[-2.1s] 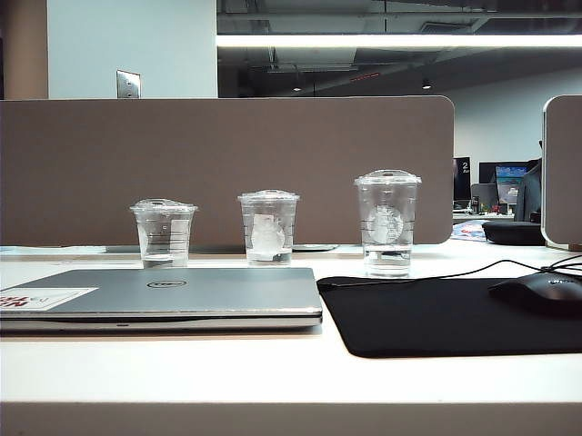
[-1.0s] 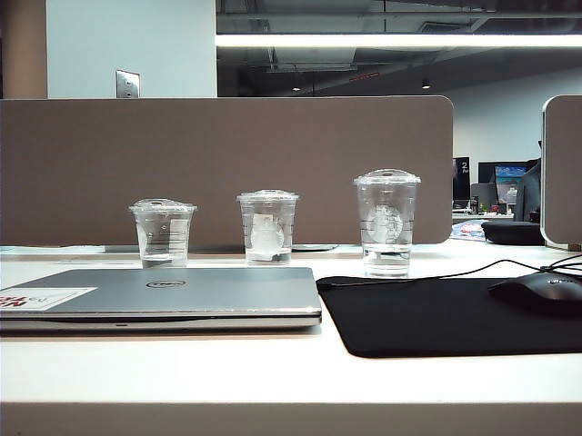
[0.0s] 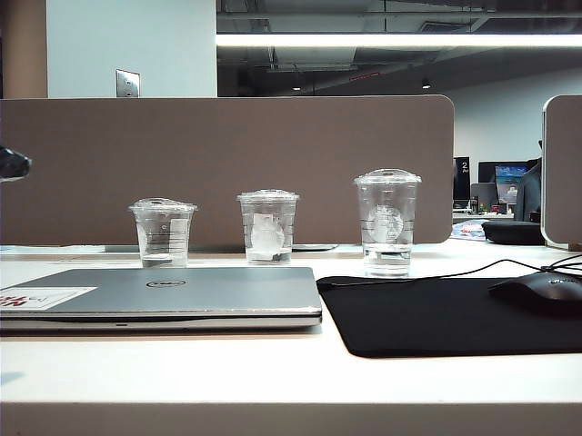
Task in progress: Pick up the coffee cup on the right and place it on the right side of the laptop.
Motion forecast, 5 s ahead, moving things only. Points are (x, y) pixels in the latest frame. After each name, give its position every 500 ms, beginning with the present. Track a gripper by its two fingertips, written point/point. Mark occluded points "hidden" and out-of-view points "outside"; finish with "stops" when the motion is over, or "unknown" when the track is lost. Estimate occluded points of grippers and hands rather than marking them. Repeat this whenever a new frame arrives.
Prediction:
large clear plastic coffee cup: (387, 223) (387, 223) (387, 223) (387, 223) (382, 222) (380, 222) (380, 220) (381, 215) (388, 201) (395, 185) (400, 172)
robot's left gripper: (17, 171)/(17, 171) (41, 161)/(41, 161) stops
robot's right gripper: outside (458, 143)/(523, 159) (386, 237)/(435, 243) (369, 242)/(414, 244) (359, 247)/(403, 248) (359, 250)/(403, 251) (363, 248)/(399, 249) (363, 241)/(398, 245) (357, 240)/(392, 247) (368, 217)/(405, 223) (380, 198)/(420, 206)

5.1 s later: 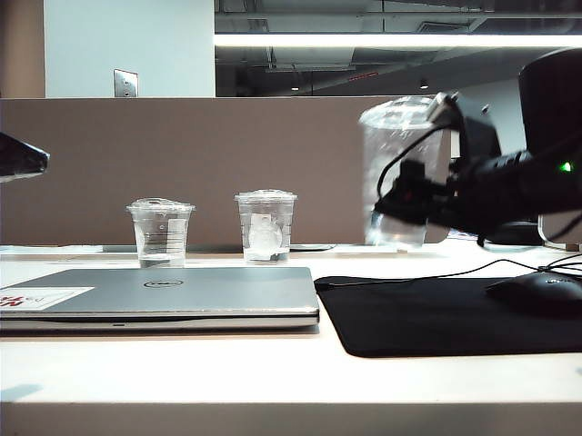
large clear plastic coffee cup: (400, 171) (356, 202) (365, 215) (366, 224) (369, 226) stops
robot's left gripper: (41, 161)/(41, 161) (41, 161)/(41, 161) (41, 161)/(41, 161) (41, 161)/(41, 161) (41, 161)/(41, 161) (41, 161)/(41, 161) (19, 170)/(19, 170) outside outside outside outside
robot's right gripper: (376, 206)/(417, 213) (339, 240)/(383, 241) (347, 262)/(391, 260) (344, 264)/(393, 262) (340, 260)/(395, 257) (376, 271)/(437, 267) (415, 215)/(481, 227) (491, 109)/(492, 110) (537, 116)/(538, 116) (536, 121)/(537, 121) (536, 123)/(537, 123)

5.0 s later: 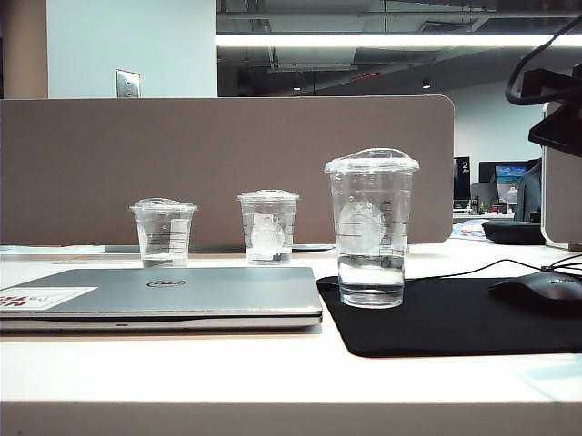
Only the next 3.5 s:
robot's right gripper: (536, 123)/(537, 123) (536, 123)/(537, 123) outside outside outside outside stops

